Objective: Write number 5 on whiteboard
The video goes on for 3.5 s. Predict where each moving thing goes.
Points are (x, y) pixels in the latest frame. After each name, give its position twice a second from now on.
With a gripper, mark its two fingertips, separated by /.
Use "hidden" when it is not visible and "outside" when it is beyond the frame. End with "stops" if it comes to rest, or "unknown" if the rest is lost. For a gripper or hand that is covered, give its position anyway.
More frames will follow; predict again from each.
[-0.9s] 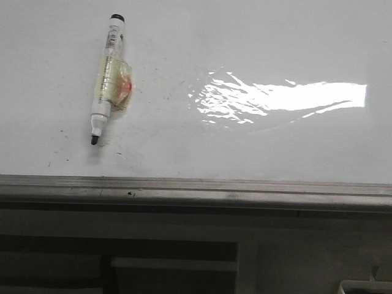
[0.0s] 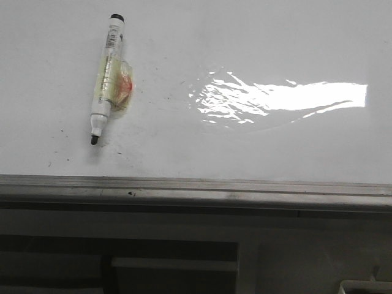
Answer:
white marker with taped red magnet: (110, 80) (110, 80) (110, 80) (110, 80) (110, 80) (112, 80) (172, 92) (217, 102)
black robot gripper: outside outside outside outside (92, 61)/(48, 74) (108, 51)/(111, 94) (152, 84)/(161, 128) (183, 110)/(187, 150)

